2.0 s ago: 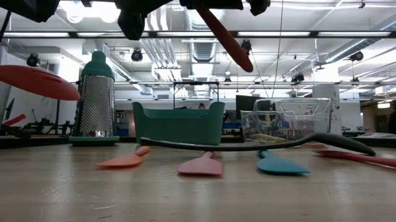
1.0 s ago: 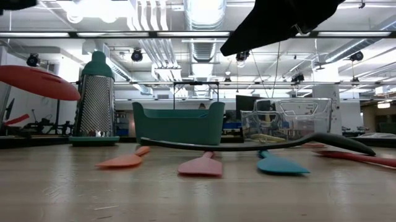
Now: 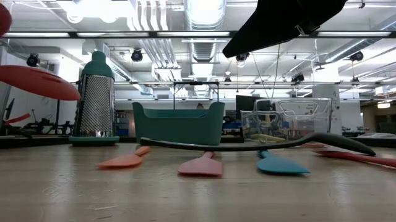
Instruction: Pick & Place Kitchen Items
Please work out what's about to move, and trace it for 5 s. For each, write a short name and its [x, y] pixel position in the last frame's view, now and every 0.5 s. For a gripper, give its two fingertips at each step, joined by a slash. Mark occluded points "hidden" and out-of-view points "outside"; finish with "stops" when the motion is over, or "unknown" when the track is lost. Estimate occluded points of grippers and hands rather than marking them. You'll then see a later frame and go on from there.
red serving spoon: [2, 20] [10, 54] stops
black slotted spoon: [263, 145] [263, 145] [263, 145] [263, 145] [263, 145] [254, 124] [246, 103] [250, 78] [263, 51] [275, 23] [273, 16]
robot's right gripper: [225, 55]/[228, 55] [230, 62]/[231, 61] [236, 92]/[236, 92] [271, 134]/[267, 127] [284, 154]/[279, 147] [283, 156]/[281, 153] [261, 130]/[259, 128] [226, 42]/[228, 42] outside outside outside

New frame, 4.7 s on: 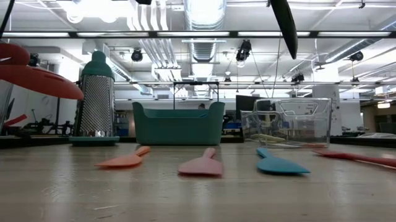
black slotted spoon: [280, 12] [268, 19] [259, 23] hidden hidden hidden [28, 8] [29, 16] [31, 34] [32, 54] [32, 54]
robot's right gripper: outside outside outside outside outside outside [253, 10]/[255, 10] [253, 11]/[255, 11] [259, 19]/[259, 18] [245, 22]/[248, 17] [231, 21]/[233, 18]

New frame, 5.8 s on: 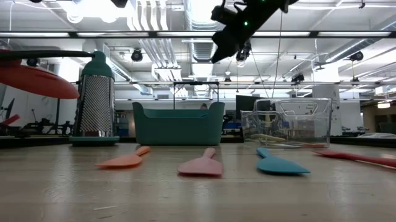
robot's left gripper: outside outside outside outside outside stops
robot's right gripper: [211, 62]/[212, 62] [213, 68]/[213, 68] [203, 64]/[203, 64] [194, 90]/[194, 90] [188, 112]/[191, 112] [196, 125]/[199, 121] [200, 126]/[200, 125] [196, 115]/[196, 115] [189, 114]/[189, 114] [193, 127]/[195, 125] [196, 134]/[196, 132]

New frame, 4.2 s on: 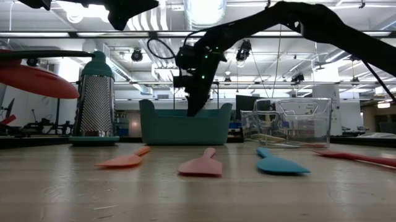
blue serving spoon: hidden hidden hidden [187, 105] [177, 81] [167, 56] [155, 28] [140, 5] [138, 5] [141, 2] hidden
robot's left gripper: [151, 0]/outside outside outside outside outside outside outside [139, 17]/outside [140, 10]/outside [141, 4]/outside outside
robot's right gripper: [187, 121]/[188, 120] [196, 134]/[198, 132] [194, 129]/[194, 128] [193, 111]/[193, 111] [188, 91]/[189, 91] [170, 67]/[170, 67] [178, 38]/[176, 37] [167, 14]/[166, 12] [166, 16]/[164, 14] [172, 16]/[171, 13] outside

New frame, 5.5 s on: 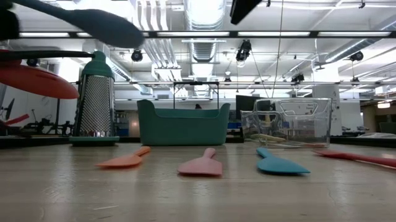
red serving spoon: [6, 59] [6, 59] [10, 70] hidden hidden hidden [11, 76] stops
red slotted spoon: [34, 81] [34, 81] [36, 90] [38, 91] stops
black slotted spoon: [32, 54] [32, 54] [32, 72] [32, 75] [32, 77] stops
blue serving spoon: [69, 17] hidden [5, 78] [14, 77] [22, 77] [27, 82] [55, 51] [52, 49] hidden hidden hidden
clear plastic container: [1, 109] [1, 109] [4, 116] [5, 119] [7, 121] stops
robot's left gripper: outside outside outside outside outside outside [5, 35]/[6, 29] outside outside outside outside
robot's right gripper: [233, 24]/[232, 18] [248, 57]/[245, 50] [245, 62]/[244, 57] [242, 60]/[241, 57] [239, 61]/[238, 55] [237, 60]/[236, 56] [236, 59]/[235, 57] [240, 71]/[239, 66] [212, 63]/[212, 58] outside outside

